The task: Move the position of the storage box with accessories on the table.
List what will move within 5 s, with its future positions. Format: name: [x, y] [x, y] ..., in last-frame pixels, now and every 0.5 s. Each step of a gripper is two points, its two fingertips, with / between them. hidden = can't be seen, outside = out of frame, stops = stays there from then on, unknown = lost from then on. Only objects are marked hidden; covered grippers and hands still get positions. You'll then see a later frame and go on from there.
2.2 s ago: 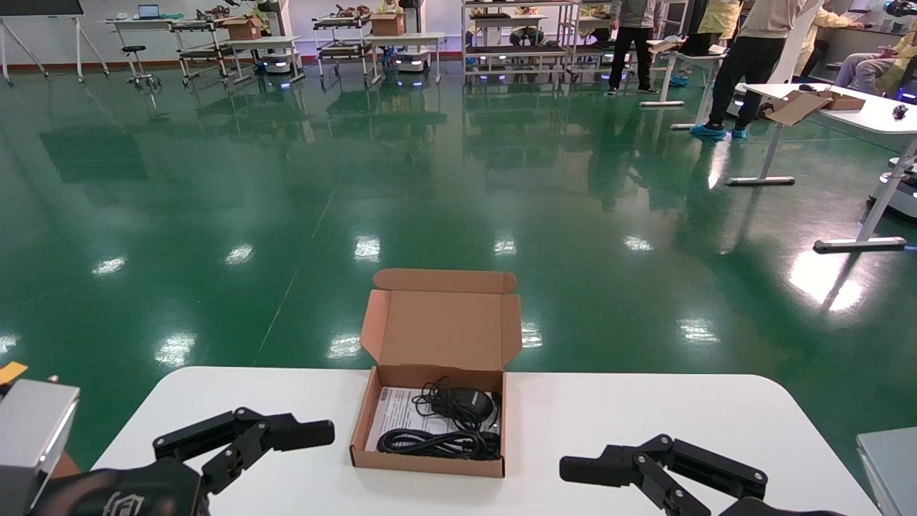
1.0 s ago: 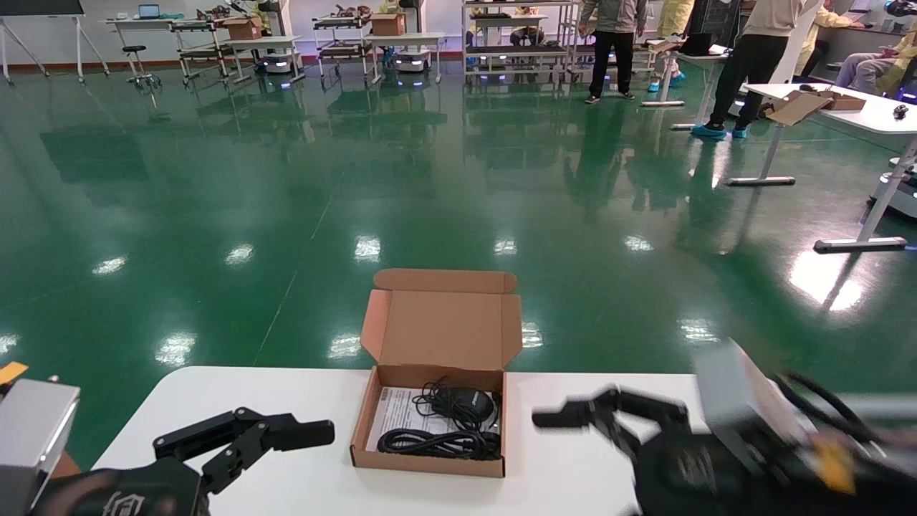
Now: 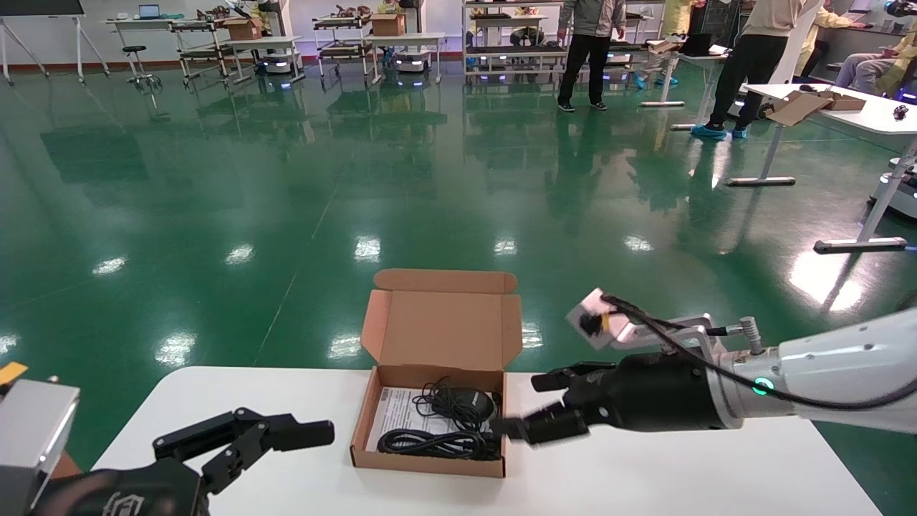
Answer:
open cardboard box with accessories: [436, 377] [436, 377] [436, 377] [436, 377] [436, 377] [436, 377] [436, 377] [434, 378] [428, 386] [431, 393] [456, 388]
robot's right gripper: [501, 429]/[529, 388] [509, 418]/[543, 392] [496, 406]/[537, 395] [498, 416]/[541, 405] [499, 423]/[542, 414] [494, 439]/[538, 430] [490, 445]/[534, 436] [496, 445]/[535, 438] [507, 443]/[532, 438] [528, 431]/[536, 429] [559, 425]/[562, 425]

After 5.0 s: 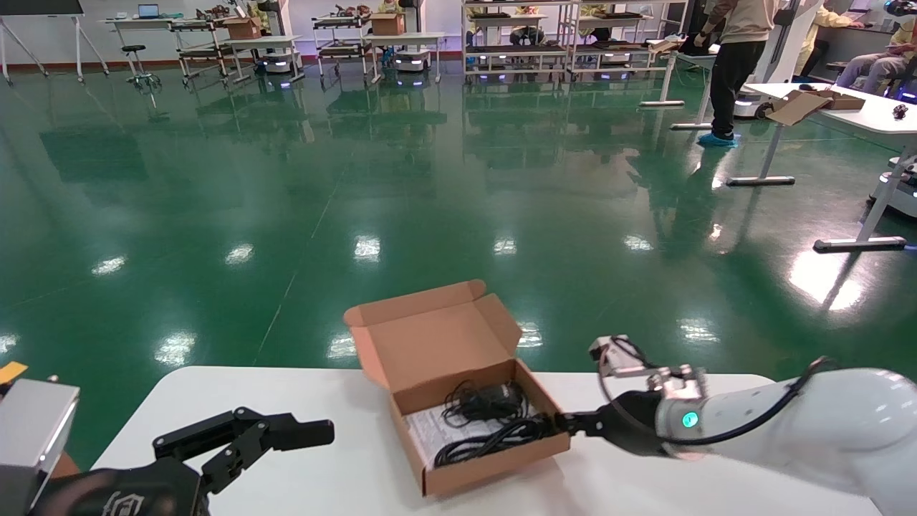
open cardboard box with accessories: [456, 388] [505, 349] [622, 308] [701, 315] [730, 347] [759, 380] [758, 402] [739, 397] stops
robot's right gripper: [559, 425]/[562, 425] [619, 391]/[622, 390] [743, 347]/[746, 347] [898, 354]/[902, 354] outside [895, 447]/[899, 447] [891, 474]/[895, 474] [873, 467]/[877, 467] [883, 459]/[895, 459] [877, 443]/[914, 445] [862, 397]/outside

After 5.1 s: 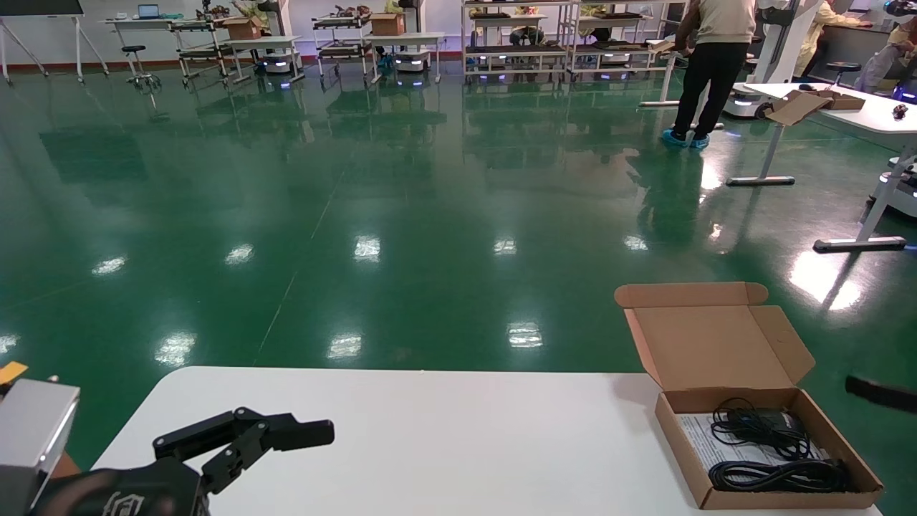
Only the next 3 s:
robot's right gripper: [855, 384]/[915, 389] [809, 311]/[855, 322] [789, 295]/[827, 306] [719, 319]/[750, 315] [656, 368]/[679, 339] [611, 464]/[623, 392] outside/[580, 499]

